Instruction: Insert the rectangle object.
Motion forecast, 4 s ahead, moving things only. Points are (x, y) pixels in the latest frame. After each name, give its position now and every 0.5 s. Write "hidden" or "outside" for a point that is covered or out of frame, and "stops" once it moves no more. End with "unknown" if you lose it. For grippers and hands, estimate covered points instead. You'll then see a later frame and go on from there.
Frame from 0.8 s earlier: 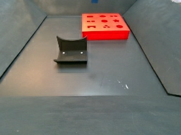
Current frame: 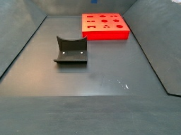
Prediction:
blue rectangular peg: (94, 1) (89, 3) (87, 5) (88, 7) (88, 8) (89, 8) (90, 8) stops

